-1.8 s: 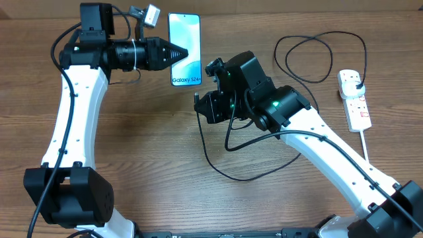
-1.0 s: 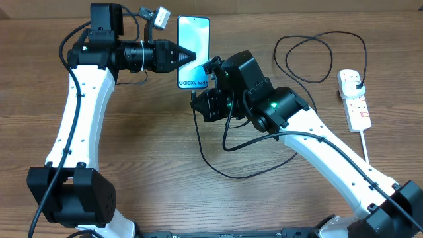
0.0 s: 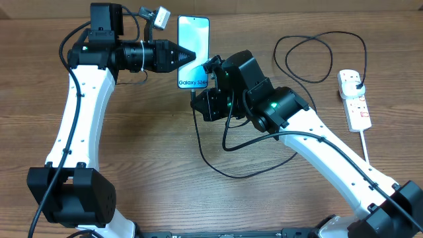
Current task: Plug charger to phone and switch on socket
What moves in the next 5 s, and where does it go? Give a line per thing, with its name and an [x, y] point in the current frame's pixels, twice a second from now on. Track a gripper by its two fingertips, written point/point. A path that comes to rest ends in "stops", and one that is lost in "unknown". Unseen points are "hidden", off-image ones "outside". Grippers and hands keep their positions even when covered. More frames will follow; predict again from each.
Galaxy smartphone with blue screen: [193, 52] [193, 53] [192, 55] [183, 79] [201, 102] [205, 109] [203, 112] stops
black charger cable plug: [193, 95] [192, 94] [190, 96] [181, 116] [198, 133] [200, 138] [199, 140] stops
robot's left gripper: [193, 55]/[194, 55] [193, 56]/[194, 56] [193, 58]/[193, 58] [180, 79]/[181, 79] [202, 104]/[203, 104] [206, 112]/[207, 112] [194, 115]/[202, 113] [178, 118]/[203, 113] [146, 73]/[177, 69] stops
robot's right gripper: [194, 104]/[194, 104] [193, 102]/[193, 102] [194, 99]/[196, 98] [209, 110]/[238, 111] [213, 113]/[243, 117] [214, 114]/[243, 118] [214, 114]/[244, 118] [244, 119]/[277, 127] [357, 91]/[382, 118] [365, 93]/[390, 118] [378, 100]/[403, 123]

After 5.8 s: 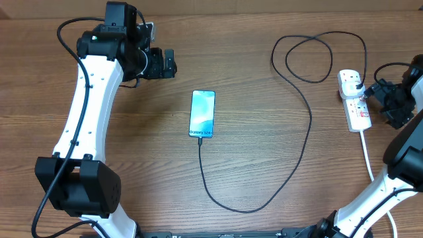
robot's right gripper: [367, 99]/[389, 121] [365, 97]/[386, 120] [364, 98]/[384, 121] [363, 99]/[384, 121] [361, 101]/[381, 124] [385, 91]/[410, 119] [347, 120]/[382, 142] [341, 147]/[373, 171] [339, 154]/[370, 178] [328, 148]/[362, 163] [301, 141]/[337, 133]

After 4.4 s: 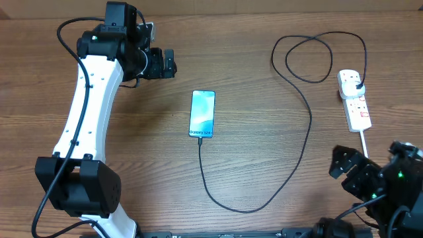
robot's left gripper: [144, 73]/[175, 70] [144, 73]/[175, 70] [144, 73]/[175, 70] [144, 73]/[175, 70] [144, 73]/[175, 70] [144, 73]/[175, 70] [141, 78]/[173, 74] [114, 123]/[152, 122] [101, 165]/[143, 167] [106, 149]/[146, 152] [106, 134]/[145, 135]
robot's right gripper: [336, 150]/[369, 171] [304, 143]/[340, 136] [295, 136]/[331, 127] [292, 138]/[327, 129] [295, 137]/[330, 129] stops

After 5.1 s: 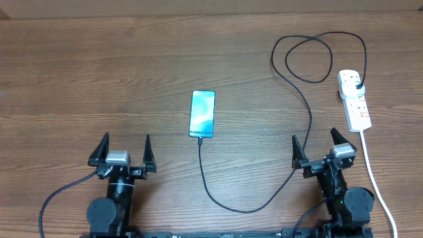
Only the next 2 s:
robot's left gripper: [108, 134]/[147, 136] [101, 142]/[138, 138] stops

